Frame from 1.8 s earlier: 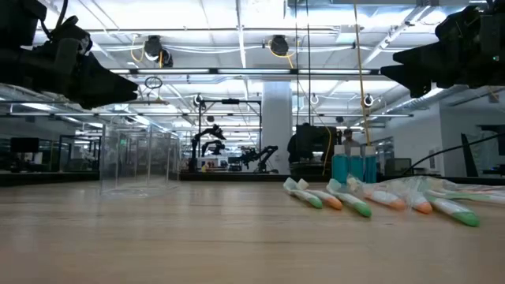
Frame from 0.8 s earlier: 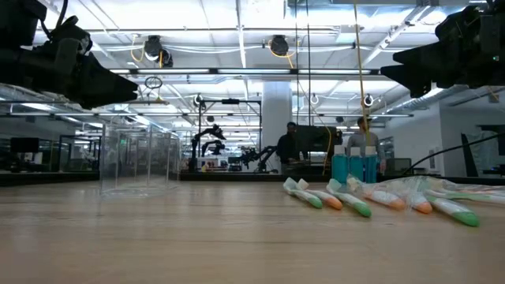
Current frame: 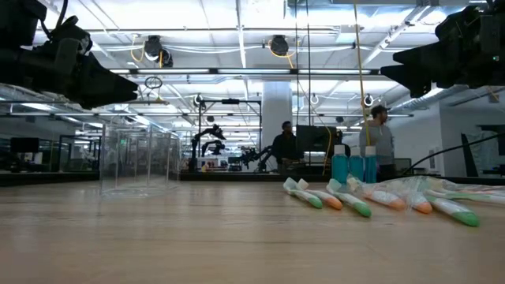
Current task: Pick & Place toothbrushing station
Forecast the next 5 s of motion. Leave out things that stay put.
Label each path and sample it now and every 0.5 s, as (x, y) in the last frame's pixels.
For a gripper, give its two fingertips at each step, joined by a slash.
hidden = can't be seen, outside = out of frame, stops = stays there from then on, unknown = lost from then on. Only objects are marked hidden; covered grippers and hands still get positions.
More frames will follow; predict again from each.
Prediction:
robot's right gripper: (393, 85)/(383, 95) (393, 74)/(383, 94) (392, 73)/(382, 92) (368, 106)/(376, 109) (367, 120)/(383, 120) (369, 138)/(387, 141) (370, 149)/(388, 150) (367, 151)/(384, 153) (366, 155)/(383, 155) (373, 166)/(389, 166) (374, 182)/(390, 182)

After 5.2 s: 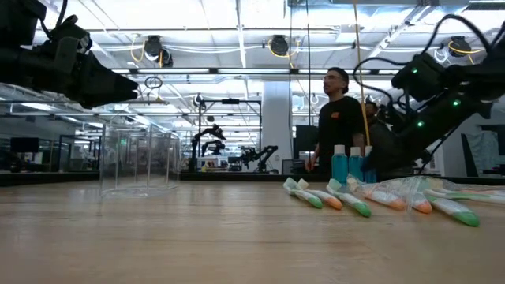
blue mouthwash bottle: (339, 166) (339, 166) (339, 166) (339, 166) (339, 166) (339, 166) (334, 160) (323, 147) (304, 125) (287, 108) (275, 99)
robot's left gripper: (138, 96)/(138, 88) (138, 96)/(138, 88) (138, 96)/(138, 88) (138, 96)/(138, 88) (138, 96)/(138, 88) (138, 96)/(138, 88) (138, 96)/(138, 88) (138, 96)/(138, 88) (138, 96)/(138, 88) (139, 91)/(139, 77) (141, 86)/(142, 65)
robot's right gripper: (363, 173)/(376, 175) (356, 165)/(367, 166) (340, 176)/(351, 174) (331, 181)/(342, 178) (333, 180)/(341, 178) (334, 180)/(340, 178) (332, 175)/(336, 174) (320, 161)/(323, 161) (293, 136)/(295, 138) (264, 111)/(264, 113) (266, 118)/(265, 121)

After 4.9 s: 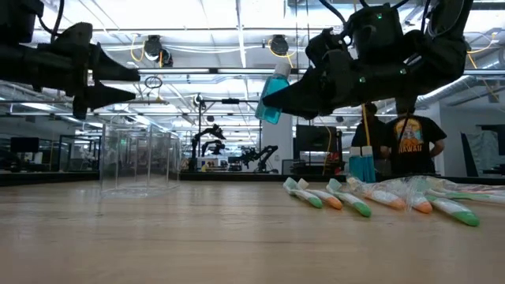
blue mouthwash bottle: (274, 94) (276, 103) (277, 102) (278, 107) (279, 108) (279, 108) (249, 99) (213, 87) (177, 76) (162, 109) (147, 143)
robot's left gripper: (137, 96)/(141, 78) (177, 70)/(180, 56) (254, 79)/(259, 69) (277, 84)/(284, 76) (285, 85)/(293, 77) (287, 88)/(291, 83) (286, 81)/(289, 76) (244, 37)/(247, 33) (180, 55)/(183, 51) (155, 96)/(158, 92) (155, 118)/(158, 116)
robot's right gripper: (264, 112)/(264, 114) (266, 120)/(266, 123) (268, 120)/(267, 123) (269, 127)/(269, 130) (269, 127)/(269, 129) (269, 126)/(268, 129) (268, 124)/(268, 127) (269, 122)/(269, 132) (275, 88)/(274, 103) stops

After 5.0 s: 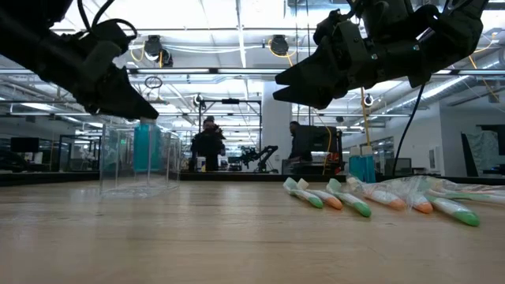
blue mouthwash bottle: (147, 143) (146, 153) (146, 161) stops
robot's left gripper: (155, 118)/(158, 116) (156, 131)/(159, 130) (155, 132)/(159, 131) (155, 131)/(159, 131) (157, 114)/(165, 110) (158, 59)/(164, 47) (155, 56)/(164, 49) (154, 66)/(165, 63) stops
robot's right gripper: (276, 89)/(275, 103) (276, 89)/(275, 103) (276, 89)/(275, 104) (277, 91)/(275, 106) (278, 95)/(276, 109) (302, 102)/(309, 107) (344, 143)/(361, 138) (361, 163)/(379, 159) (365, 173)/(385, 169) (364, 173)/(384, 170) (360, 166)/(380, 163)

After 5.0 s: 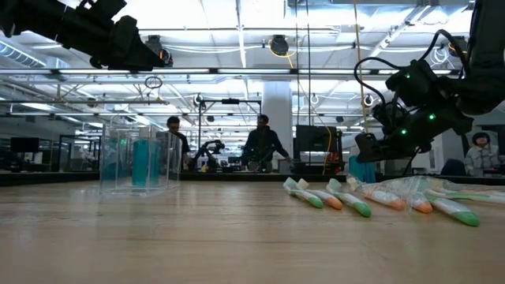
blue mouthwash bottle: (368, 166) (368, 166) (368, 166) (368, 166) (368, 166) (368, 166) (361, 164) (349, 163) (338, 158) (326, 144) (314, 128)
robot's left gripper: (154, 68)/(165, 64) (154, 68)/(165, 64) (154, 68)/(165, 64) (154, 68)/(165, 64) (154, 68)/(165, 64) (154, 68)/(165, 64) (156, 68)/(167, 63) (156, 68)/(167, 62) (168, 66)/(176, 55) (227, 84)/(234, 75) (285, 84)/(291, 74)
robot's right gripper: (360, 166)/(380, 163) (355, 166)/(373, 165) (358, 169)/(375, 166) (362, 172)/(375, 168) (364, 171)/(373, 169) (364, 171)/(371, 169) (355, 171)/(363, 170) (342, 170)/(347, 171) (335, 168)/(337, 170) (313, 142)/(314, 145) (308, 133)/(308, 136)

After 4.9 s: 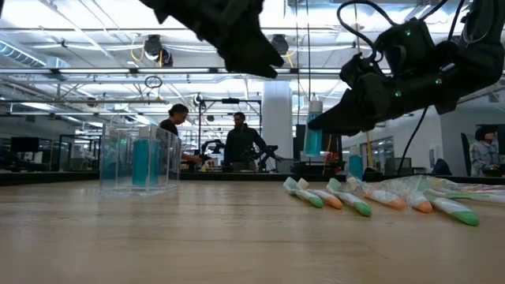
blue mouthwash bottle: (314, 129) (314, 128) (314, 127) (314, 126) (314, 126) (310, 111) (305, 92) (265, 69) (219, 65) (163, 90) (161, 117)
robot's left gripper: (277, 79)/(282, 68) (306, 92)/(314, 82) (311, 107)/(318, 96) (314, 105)/(320, 96) (318, 107)/(322, 101) (319, 107)/(322, 103) (308, 72)/(311, 69) (291, 47)/(293, 42) (201, 44)/(202, 38) (168, 67)/(169, 62) (169, 93)/(170, 89)
robot's right gripper: (309, 133)/(308, 137) (309, 133)/(308, 136) (309, 131)/(308, 135) (308, 131)/(307, 134) (308, 130)/(307, 134) (308, 130)/(307, 134) (306, 110)/(306, 117) (317, 107)/(316, 124) (316, 100)/(315, 117) (315, 90)/(313, 107) (315, 89)/(313, 107)

